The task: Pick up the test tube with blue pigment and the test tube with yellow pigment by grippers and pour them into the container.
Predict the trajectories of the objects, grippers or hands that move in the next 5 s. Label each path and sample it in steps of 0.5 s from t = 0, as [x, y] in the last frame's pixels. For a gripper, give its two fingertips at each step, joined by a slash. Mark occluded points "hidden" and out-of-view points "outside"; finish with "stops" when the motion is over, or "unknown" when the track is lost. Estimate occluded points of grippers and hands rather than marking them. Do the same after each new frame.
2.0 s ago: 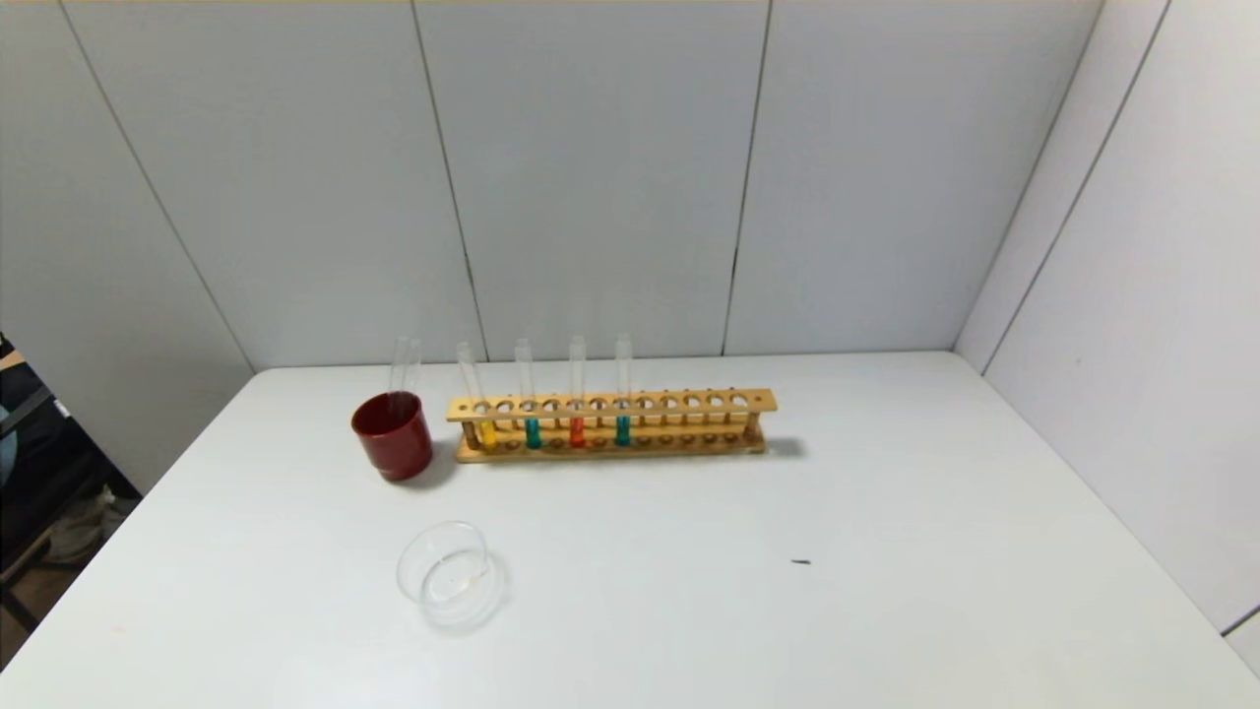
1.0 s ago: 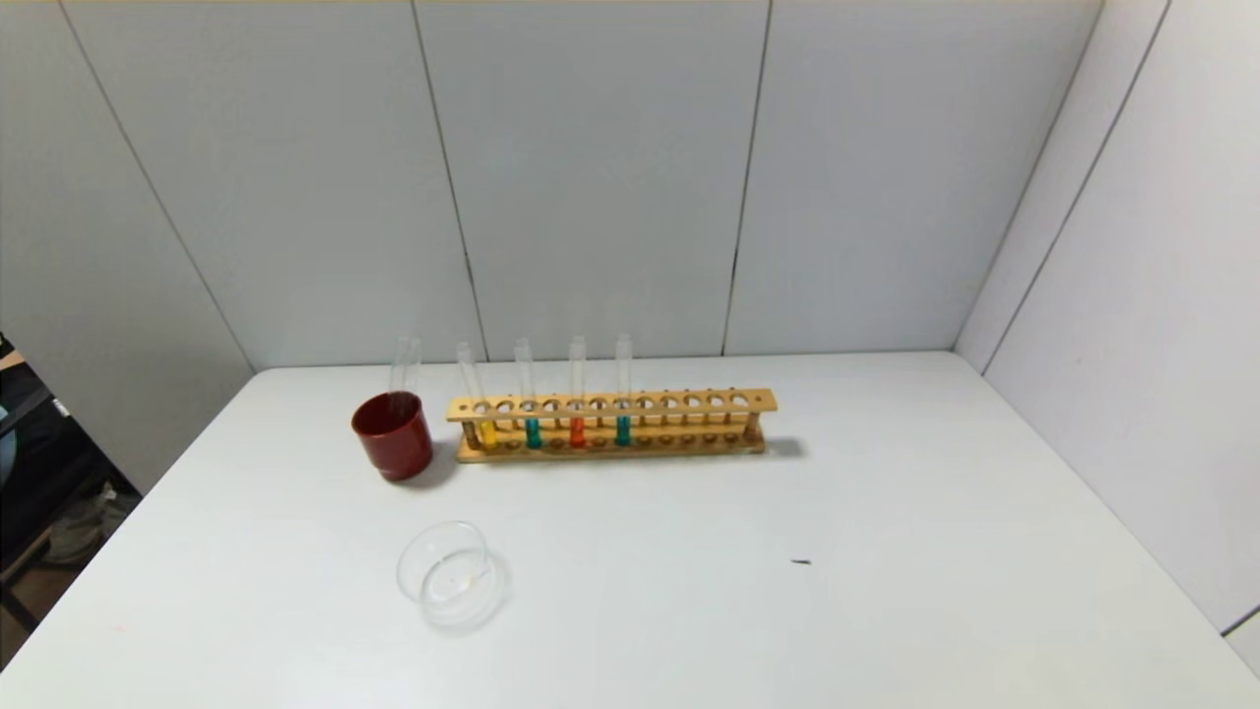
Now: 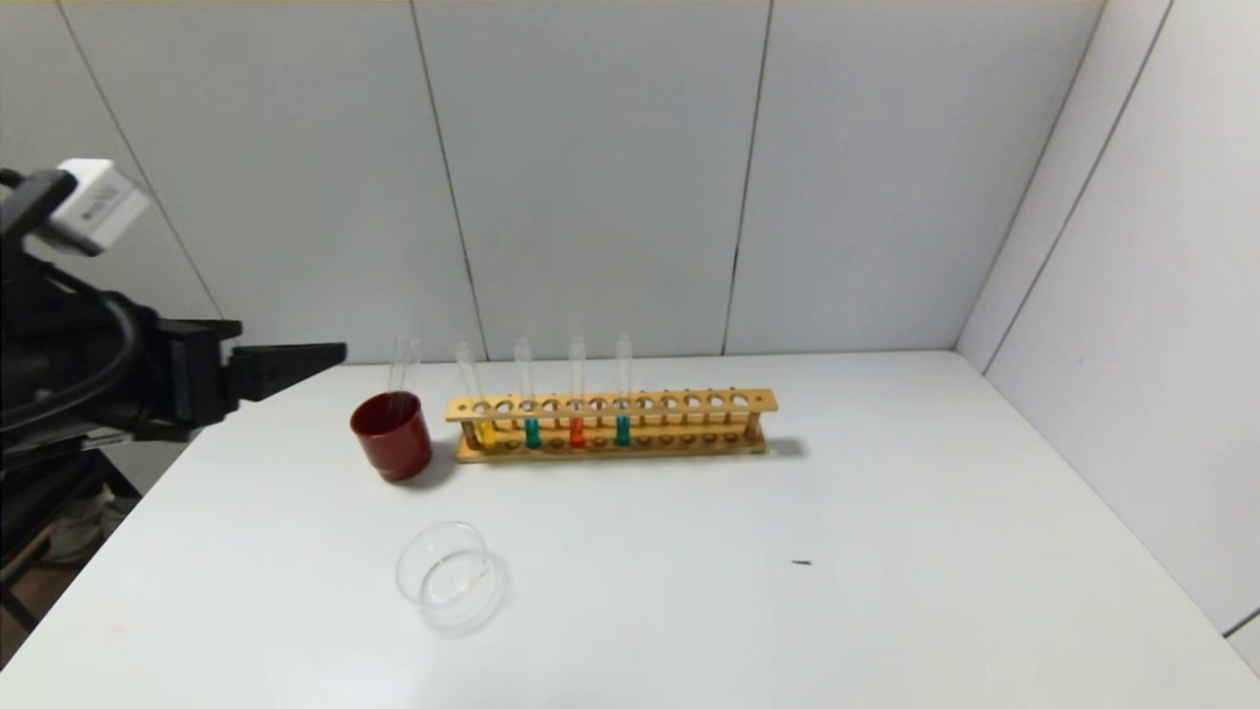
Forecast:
test tube with yellow pigment: [476, 396] [476, 396] [476, 396] [476, 396] [476, 385] [475, 373] [446, 362] [403, 352] [360, 343] [354, 403] [347, 458]
robot's left gripper: [252, 337]/[344, 353] [369, 359]/[442, 365] [416, 368]/[482, 374] [439, 364]/[501, 369] [471, 369]/[497, 371] [482, 360]/[493, 362] [458, 277]/[470, 279] [419, 229]/[433, 233] [384, 311]/[396, 322] [396, 371]/[405, 386] [388, 446]/[392, 463]

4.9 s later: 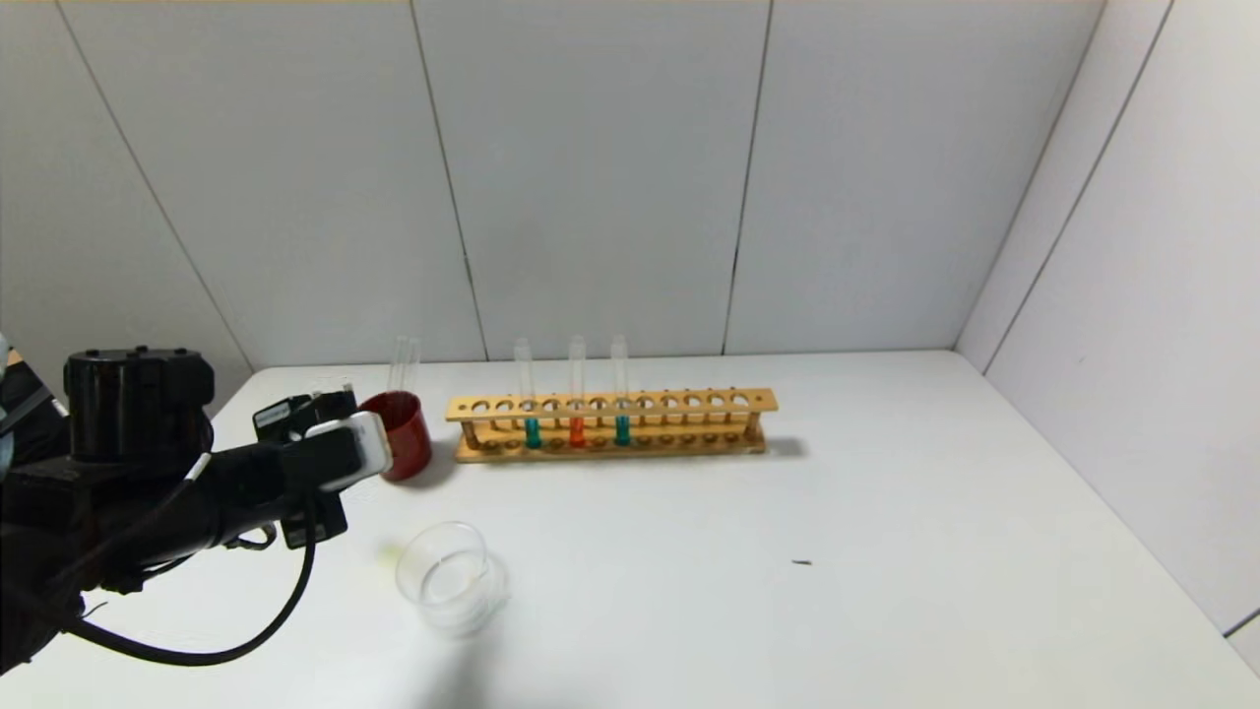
test tube with yellow pigment: [344, 457] [352, 462] [352, 479] [352, 468] [361, 461] [380, 462] [387, 457] [392, 452] [398, 447] [402, 442] [404, 431]
robot's left gripper: [385, 443]/[390, 460] [400, 449]/[402, 465] [401, 468]/[401, 484] [390, 469]/[387, 485] [398, 471]/[395, 486] [421, 479]/[417, 492] [425, 475]/[420, 488] [428, 471]/[422, 483] [434, 468]/[427, 479] [437, 465]/[430, 475] [437, 456]/[430, 466]

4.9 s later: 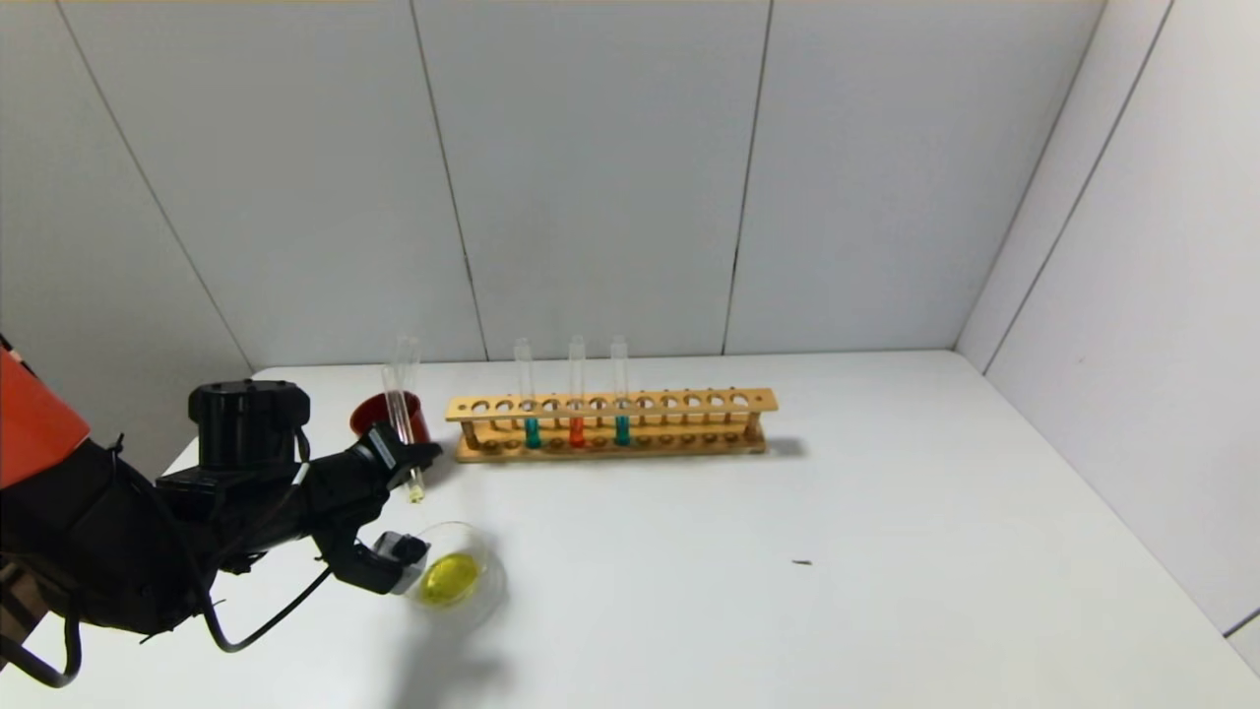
test tube with yellow pigment: [404, 433] [404, 415] [401, 412] [378, 396] [325, 333] [308, 317] [333, 351] [355, 380] [373, 399] stops
robot's left gripper: [437, 457]/[430, 467] [438, 443]/[430, 452] [437, 440]/[429, 448] [414, 400]/[412, 413] [308, 273]/[324, 283] [317, 299]/[333, 300] [333, 318]/[347, 319] [356, 341]/[369, 342] [364, 358]/[382, 359] [341, 358]/[405, 359] [346, 312]/[423, 318]

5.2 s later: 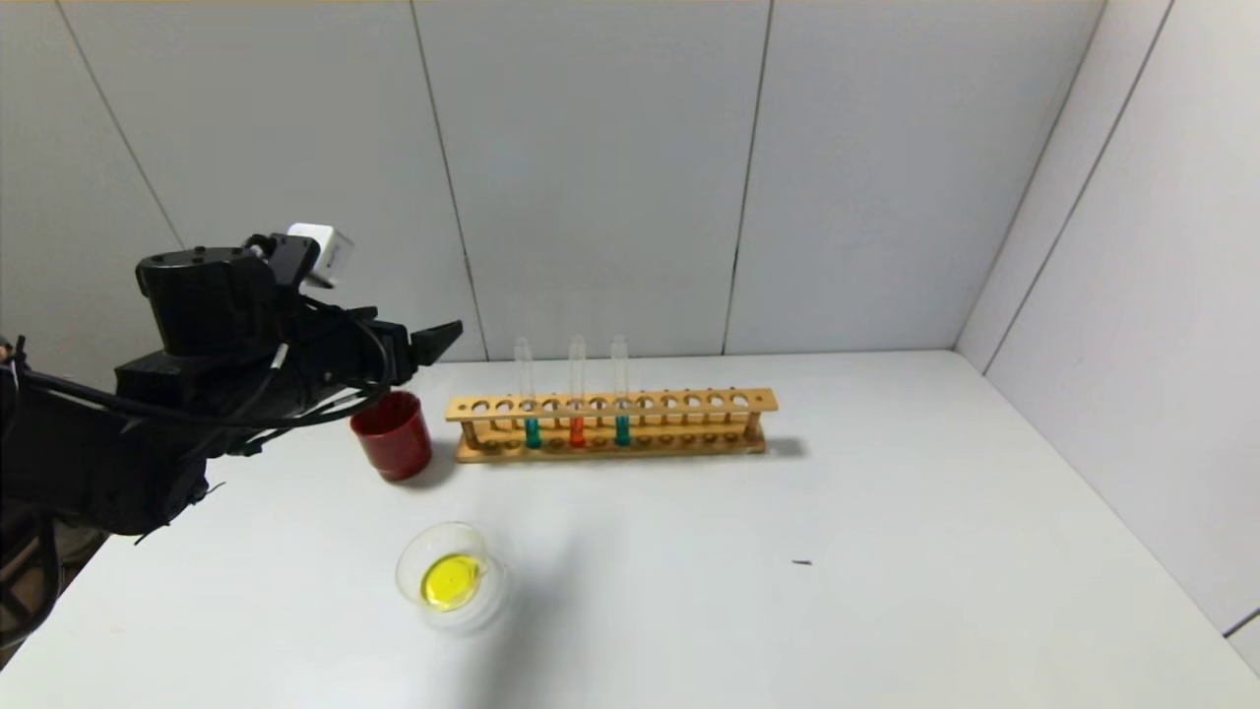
test tube with blue pigment: [528, 394] [528, 394] [528, 394] [528, 394] [527, 394] [525, 388] [516, 332] [473, 329] [410, 403] [388, 400] [387, 420]
robot's left gripper: [380, 318]/[456, 329] [449, 337]/[523, 356] [492, 353]/[559, 371] [502, 362]/[562, 378] [523, 361]/[540, 366] [533, 361]/[543, 364] [520, 276]/[531, 281] [482, 267]/[494, 276] [423, 386]/[429, 401] [407, 380]/[410, 396] [416, 427]/[415, 442]

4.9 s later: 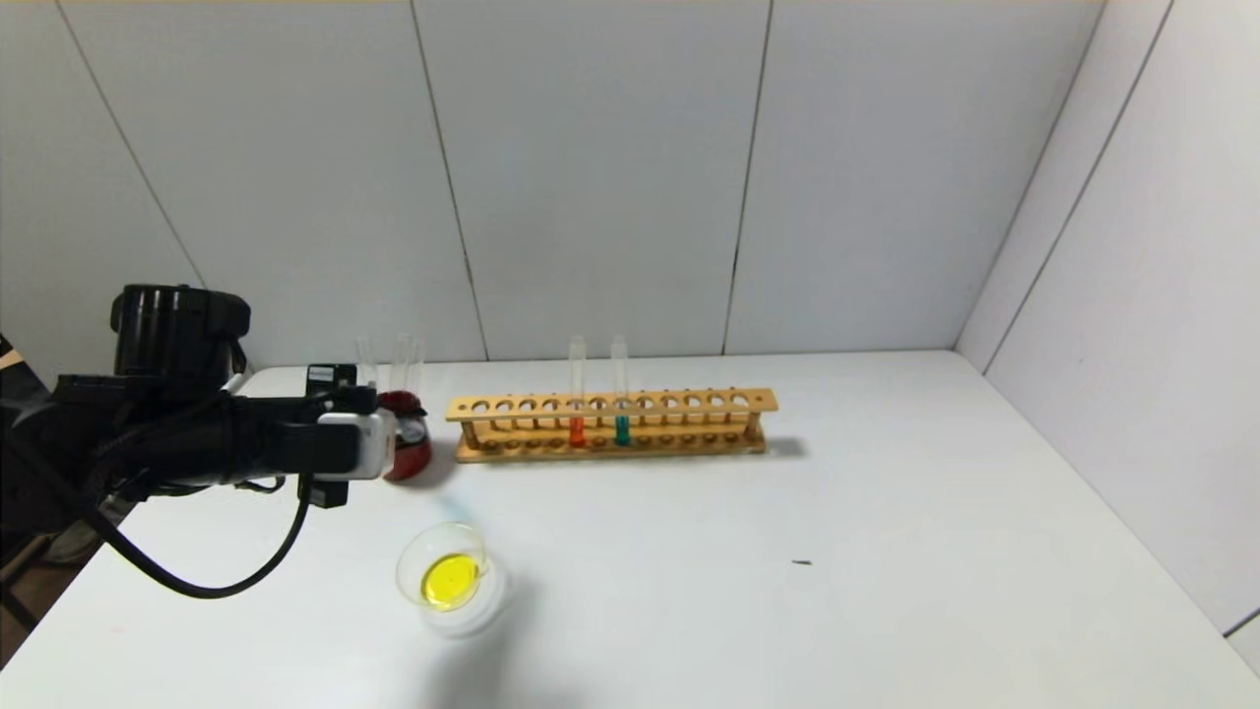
test tube with blue pigment: [388, 420] [380, 425] [373, 431] [372, 437] [380, 438] [394, 440] [407, 436] [414, 422] [414, 417] [412, 413] [393, 394]
robot's left gripper: [419, 422]/[419, 438] [403, 450]/[400, 465] [396, 451]/[391, 465] [394, 457]/[388, 470] [405, 468]/[398, 479] [419, 471]/[411, 481] [428, 469]/[419, 479] [437, 455]/[428, 463] [434, 452]/[425, 460] [432, 448]/[423, 456] [416, 434]/[408, 444]

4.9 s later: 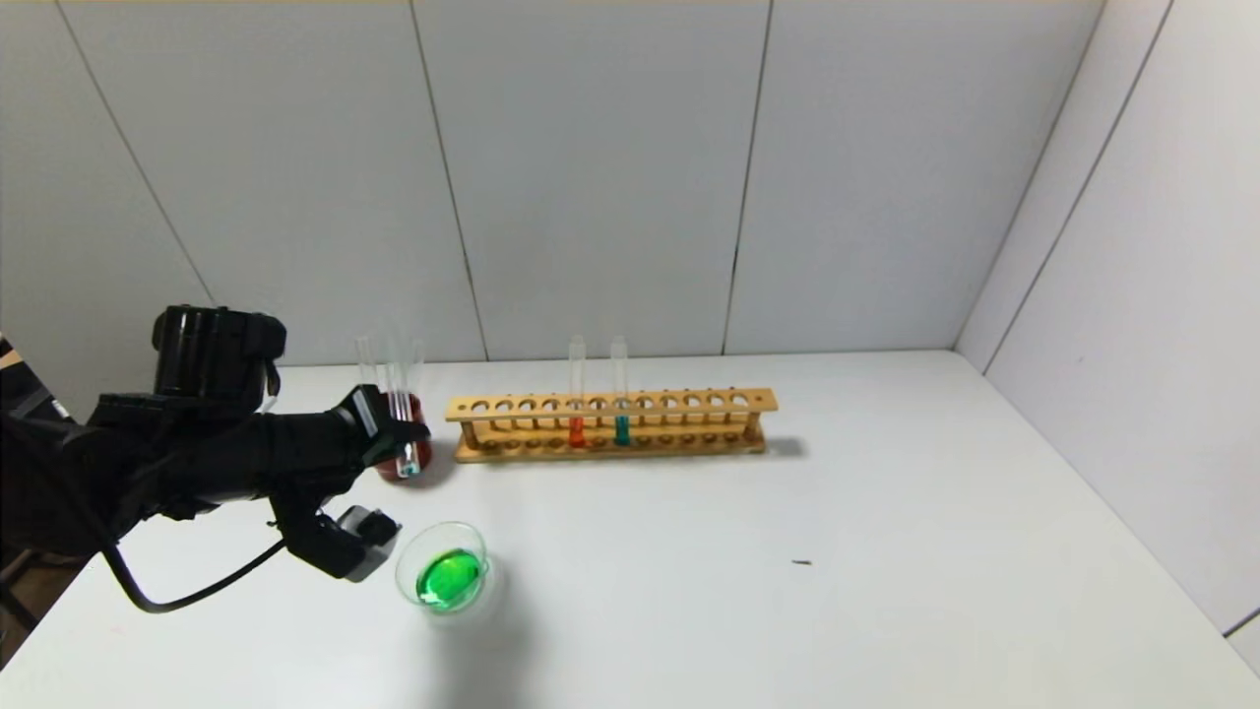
test tube with blue pigment: [400, 400] [350, 355] [346, 340] [356, 369] [367, 391] [381, 400] stops
robot's left gripper: [423, 440]/[414, 449] [373, 364]/[377, 380] [341, 296]/[353, 301] [350, 323]/[362, 327] [363, 353]/[374, 357] [370, 355]/[385, 360] [348, 347]/[405, 367] [305, 309]/[382, 334] [88, 330]/[224, 349] outside/[25, 519] outside

